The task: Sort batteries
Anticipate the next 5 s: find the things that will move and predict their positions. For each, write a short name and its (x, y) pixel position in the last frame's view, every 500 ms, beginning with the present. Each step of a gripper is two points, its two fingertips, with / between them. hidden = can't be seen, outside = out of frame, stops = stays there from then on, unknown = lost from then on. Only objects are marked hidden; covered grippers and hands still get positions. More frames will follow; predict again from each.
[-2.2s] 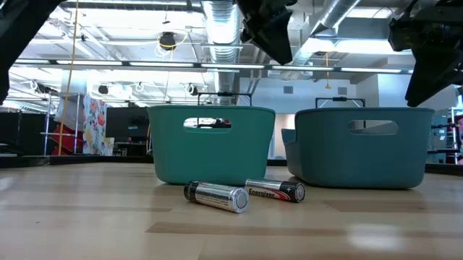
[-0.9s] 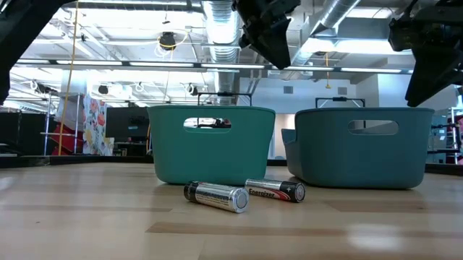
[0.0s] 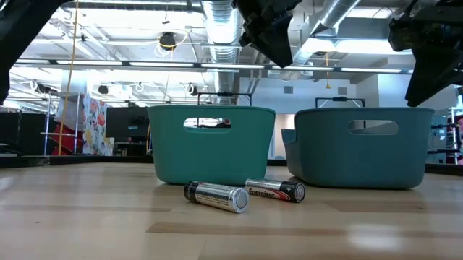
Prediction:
robot's left gripper: (285, 66)/(290, 65) (285, 66)/(290, 64) (285, 66)/(290, 64) (273, 66)/(278, 65) (257, 56)/(261, 53) (164, 14)/(168, 10) outside outside outside outside outside

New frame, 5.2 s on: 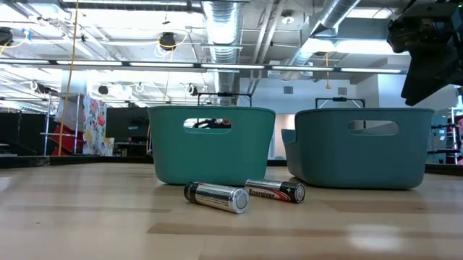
dark cylindrical battery: hidden hidden hidden (148, 85) (265, 81) hidden hidden hidden hidden hidden hidden
robot's left gripper: outside outside outside (147, 87)/(149, 87) (264, 83)/(266, 82) (322, 126)/(324, 125) (318, 140)/(327, 138) (278, 59)/(284, 56) (181, 60)/(184, 51) (43, 49)/(28, 31) (20, 43)/outside
robot's right gripper: (402, 98)/(408, 105) (402, 98)/(408, 105) (402, 99)/(408, 105) (397, 111)/(403, 116) (394, 110)/(398, 115) (388, 102)/(391, 109) (390, 102)/(393, 109) (359, 42)/(358, 56) (301, 33)/(304, 45) outside/(341, 20) (294, 128)/(330, 140)

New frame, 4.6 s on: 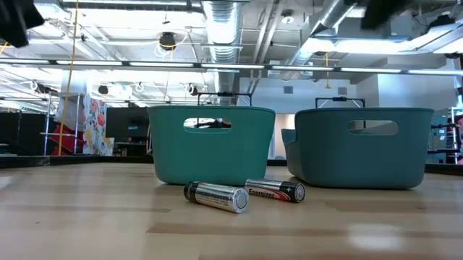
silver and black Energizer battery: (216, 196) (216, 196) (216, 196) (216, 196) (216, 196) (215, 197) (219, 196) (225, 196) (229, 195) (239, 176) (245, 161)
silver and black Energizer battery: (275, 190) (275, 190) (275, 190) (273, 190) (251, 192) (236, 194) (233, 194) (232, 193) (231, 187) (232, 156) (232, 141)
robot's left gripper: (24, 46)/(4, 26) (17, 43)/outside stops
robot's right gripper: (338, 7)/(356, 30) (280, 149)/(319, 156) (243, 161)/(275, 164) (264, 187)/(289, 188) (263, 186)/(265, 187) (244, 177)/(263, 181) (213, 177)/(246, 184) (224, 223)/(255, 222) (227, 217)/(250, 218) (229, 210)/(242, 211) (248, 148)/(260, 153)

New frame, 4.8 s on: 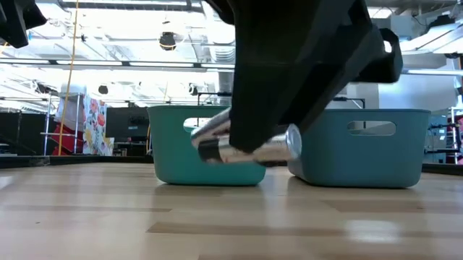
silver and black Energizer battery: (250, 147) (238, 183) (243, 196) (235, 199) (242, 195) (239, 165) (216, 92) (209, 75) (211, 116) hidden hidden
silver and black Energizer battery: (236, 126) (226, 165) (231, 173) (242, 195) hidden hidden (300, 185) (322, 184) (329, 184) stops
robot's left gripper: (17, 44)/outside (17, 44)/outside (17, 44)/outside (17, 44)/outside (17, 44)/outside (17, 44)/outside (17, 44)/outside (24, 46)/(2, 26) (27, 50)/(8, 32) stops
robot's right gripper: (244, 150)/(258, 156) (237, 183)/(249, 184) (241, 208)/(252, 207) (230, 211)/(259, 208) (249, 217)/(269, 215) (244, 171)/(254, 173) (213, 44)/(222, 51) (205, 73)/(210, 75) (212, 137)/(217, 138) (205, 135)/(219, 138) (205, 135)/(219, 137)

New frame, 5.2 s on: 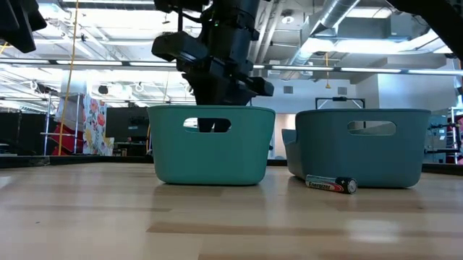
robot's left gripper: (27, 50)/(9, 31) (27, 50)/(9, 31) (25, 51)/(8, 32) (19, 51)/outside (19, 51)/outside (18, 50)/outside (11, 50)/outside (27, 62)/(13, 46) (34, 72)/(24, 60) (38, 73)/(27, 61) (39, 72)/(26, 60)
robot's right gripper: (205, 135)/(219, 137) (205, 79)/(218, 84) (214, 48)/(227, 55) (256, 16)/(269, 24) outside (453, 100)/outside (384, 225)/(403, 226) (309, 209)/(335, 207) (304, 210)/(315, 209) (315, 203)/(315, 203) (344, 175)/(344, 175)

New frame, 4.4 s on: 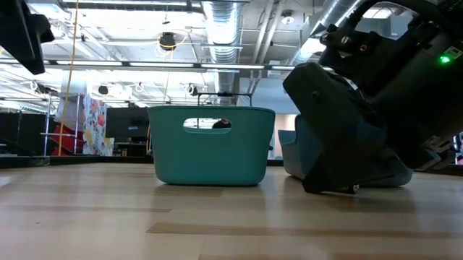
black and copper battery: hidden hidden hidden hidden hidden hidden hidden hidden (119, 45) (153, 43) hidden
robot's left gripper: (38, 73)/(27, 61) (39, 72)/(27, 60) (1, 72)/outside outside outside outside outside outside (86, 60)/(79, 59) (169, 43)/(166, 43) (219, 48)/(218, 47)
robot's right gripper: (311, 209)/(311, 209) (339, 189)/(339, 189) (405, 124)/(406, 124) outside outside outside outside outside outside outside (404, 35)/(404, 35)

